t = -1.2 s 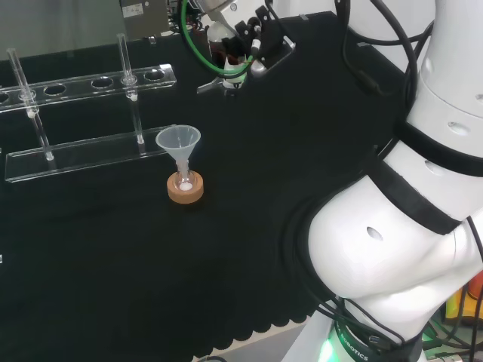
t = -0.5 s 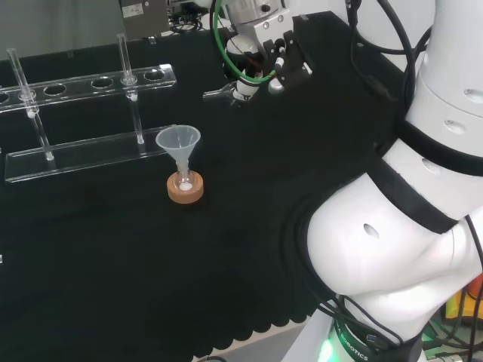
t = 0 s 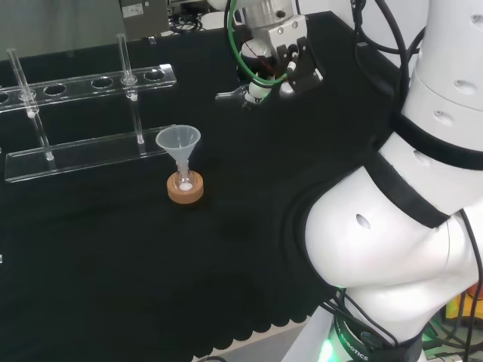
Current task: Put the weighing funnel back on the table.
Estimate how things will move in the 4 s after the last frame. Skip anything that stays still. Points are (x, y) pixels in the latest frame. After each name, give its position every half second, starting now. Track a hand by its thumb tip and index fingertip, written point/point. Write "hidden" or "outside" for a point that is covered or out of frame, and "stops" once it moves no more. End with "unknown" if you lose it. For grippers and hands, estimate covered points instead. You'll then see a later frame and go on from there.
glass weighing funnel: (237, 94) (233, 118) (230, 130) (229, 139) (228, 147) (225, 152) stops
five-fingered robot hand: (249, 105)/(244, 84) (244, 128)/(240, 109) (241, 140)/(237, 121) (239, 148)/(236, 130) (237, 156)/(234, 138) (235, 161)/(231, 143) (235, 158)/(229, 141) (236, 155)/(225, 135) (238, 143)/(226, 118)

